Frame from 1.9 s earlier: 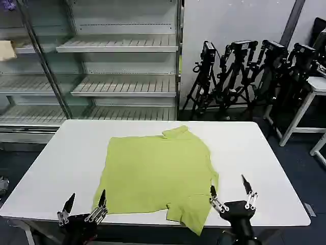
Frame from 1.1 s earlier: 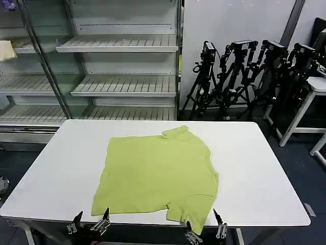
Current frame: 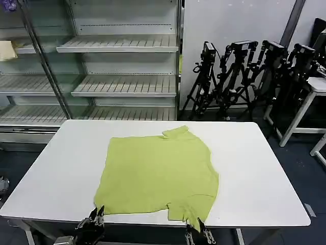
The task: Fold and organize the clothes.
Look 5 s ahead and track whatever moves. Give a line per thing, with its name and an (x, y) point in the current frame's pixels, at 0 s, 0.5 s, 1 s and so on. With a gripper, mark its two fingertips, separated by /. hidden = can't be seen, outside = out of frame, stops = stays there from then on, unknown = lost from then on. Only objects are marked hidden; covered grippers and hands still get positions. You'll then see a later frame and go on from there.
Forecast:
robot's left gripper: (102, 208)/(103, 208) (101, 205)/(102, 204) (93, 203)/(93, 203) (87, 196)/(87, 196) (96, 191)/(96, 191) (101, 185)/(101, 185) (93, 184)/(112, 185) (89, 188)/(108, 187) (86, 190)/(105, 188) (83, 191)/(102, 187) (76, 190)/(96, 185)
robot's right gripper: (189, 223)/(189, 223) (188, 222)/(188, 222) (200, 210)/(200, 210) (204, 197)/(204, 197) (197, 183)/(197, 183) (190, 169)/(190, 169) (176, 174)/(194, 168) (183, 178)/(202, 172) (199, 183)/(218, 179) (200, 186)/(218, 182) (197, 191)/(215, 187)

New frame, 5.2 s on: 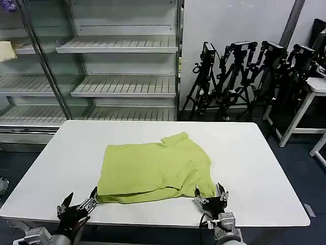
lime green T-shirt: (158, 170) (158, 170) (158, 170) (158, 170) (157, 171) (157, 174) (160, 181) (161, 185) stops
robot's left gripper: (77, 192)/(96, 186) (68, 181)/(88, 176) (71, 184)/(91, 178) (95, 190)/(103, 190) (104, 198)/(105, 198) (106, 201)/(107, 201) (92, 206)/(113, 206) (80, 197)/(102, 196) (75, 179)/(96, 178) (87, 165)/(105, 165) (94, 157)/(110, 157)
robot's right gripper: (198, 192)/(215, 188) (198, 194)/(216, 190) (199, 195)/(217, 191) (198, 195)/(216, 191) (204, 194)/(204, 194) (207, 197)/(207, 197) (202, 204)/(222, 199) (207, 185)/(229, 181) (203, 158)/(223, 155) (187, 140)/(204, 137) (182, 136)/(197, 133)

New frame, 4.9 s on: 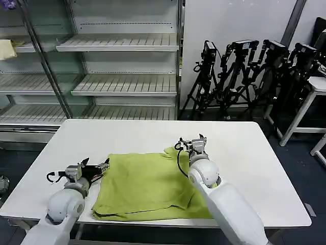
lime green T-shirt: (161, 185) (160, 184) (159, 183) (158, 182) (157, 182) (154, 180) (153, 181) (155, 187) (156, 191) stops
robot's left gripper: (92, 157)/(109, 157) (97, 155)/(113, 155) (107, 156)/(107, 156) (110, 158)/(110, 158) (108, 155)/(109, 155) (102, 151)/(102, 151) (101, 153)/(101, 153) (103, 168)/(104, 168) (102, 177)/(103, 177) (95, 175)/(113, 178) (94, 174)/(113, 172)
robot's right gripper: (182, 135)/(198, 132) (181, 141)/(196, 138) (186, 145)/(186, 145) (185, 148)/(185, 148) (182, 140)/(182, 140) (184, 133)/(184, 133) (190, 136)/(190, 136) (197, 151)/(197, 151) (199, 167)/(199, 167) (190, 173)/(209, 170) (196, 177)/(215, 175)

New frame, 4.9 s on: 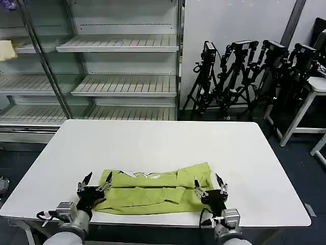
lime green T-shirt: (157, 191) (157, 191) (157, 191) (158, 191) (155, 191) (142, 190) (134, 188) (144, 187) (153, 186) (159, 186) (162, 186)
robot's left gripper: (93, 173)/(112, 172) (100, 177)/(118, 173) (101, 182)/(114, 179) (108, 182)/(109, 181) (106, 181)/(106, 180) (89, 175)/(90, 175) (84, 166)/(85, 165) (114, 158)/(115, 157) (144, 156)/(145, 156) (162, 160)/(162, 160) (171, 163)/(171, 163)
robot's right gripper: (195, 176)/(214, 173) (199, 181)/(219, 179) (200, 185)/(220, 183) (200, 186)/(220, 184) (200, 186)/(221, 184) (201, 185)/(222, 183) (202, 186)/(223, 185) (205, 188)/(226, 186) (209, 186)/(231, 185) stops

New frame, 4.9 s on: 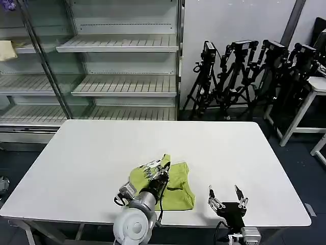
lime green T-shirt: (161, 186) (163, 187) (164, 187) (164, 186) (164, 186) (164, 186) (164, 186) (167, 187) (171, 187) (169, 187) (136, 188)
robot's left gripper: (169, 163)/(169, 162) (176, 164)/(177, 163) (176, 171)/(190, 166) (168, 167)/(181, 161) (127, 180)/(141, 174) (124, 183)/(137, 176) (134, 180)/(147, 173) (147, 173)/(147, 173) (149, 177)/(150, 176) (148, 175)/(148, 174) (118, 174)/(118, 174)

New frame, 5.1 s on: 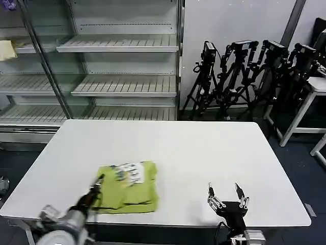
lime green T-shirt: (126, 188) (98, 181) (139, 170) (164, 170) (170, 165) (150, 164) (122, 169) (94, 174) (111, 170) (140, 165) (140, 165)
robot's left gripper: (104, 175)/(105, 174) (87, 158)/(88, 157) (152, 156)/(153, 155) (187, 156)/(188, 156) (187, 152)/(187, 151) (121, 151)/(122, 150) (50, 140)/(50, 139) (98, 158)/(99, 158) (147, 159)/(148, 158) (160, 149)/(175, 144) (129, 145)/(146, 142)
robot's right gripper: (211, 181)/(233, 181) (209, 180)/(230, 179) (213, 178)/(234, 178) (218, 174)/(240, 174) (221, 173)/(243, 173) (216, 173)/(238, 172) (211, 173)/(232, 173) (214, 174)/(235, 174) (220, 173)/(242, 173) (222, 169)/(244, 170) (217, 166)/(240, 164)

